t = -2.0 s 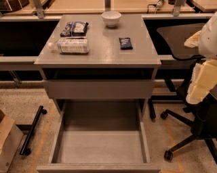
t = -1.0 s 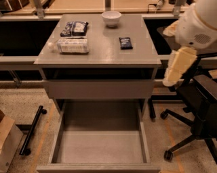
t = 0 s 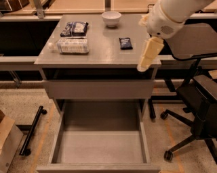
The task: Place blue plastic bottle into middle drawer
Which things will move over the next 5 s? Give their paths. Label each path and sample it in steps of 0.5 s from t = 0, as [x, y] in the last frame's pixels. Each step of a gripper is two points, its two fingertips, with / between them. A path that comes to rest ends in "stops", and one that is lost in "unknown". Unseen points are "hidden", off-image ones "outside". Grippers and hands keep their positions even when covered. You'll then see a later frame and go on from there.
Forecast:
robot gripper with yellow fingers: [141, 69]/[140, 23] [122, 66]/[122, 26] [108, 63]/[109, 29] [104, 59]/[106, 30] [100, 58]/[103, 31] [95, 58]/[99, 32] [91, 58]/[96, 32] [85, 58]/[90, 34] [79, 58]/[84, 35] [75, 56]/[79, 36] [75, 53]/[78, 35]

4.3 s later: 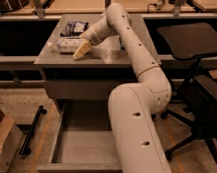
clear plastic bottle with blue and white label: [70, 46] [68, 45] [67, 45] [69, 47] [76, 52] [81, 59] [83, 68] [85, 77] [88, 86] [91, 96] [92, 106]
robot gripper with yellow fingers: [75, 57]/[80, 36] [75, 54]/[78, 36] [75, 50]/[77, 35] [77, 50]/[79, 36] [85, 55]/[85, 42] [90, 62]/[91, 48] [93, 71]/[93, 57] [95, 80]/[95, 66] [97, 90]/[97, 76] [99, 100]/[99, 86] [101, 109]/[100, 96]

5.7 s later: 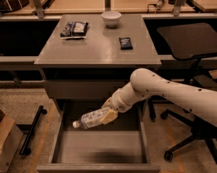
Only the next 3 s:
clear plastic bottle with blue and white label: [95, 118] [94, 126] [94, 134] [94, 143] [94, 148] [94, 147] [94, 146]
robot gripper with yellow fingers: [102, 122]/[102, 108] [102, 131]/[102, 117] [101, 139]/[102, 126] [101, 148]/[102, 135] [100, 153]/[103, 140] [100, 152]/[103, 140] [100, 151]/[103, 139]

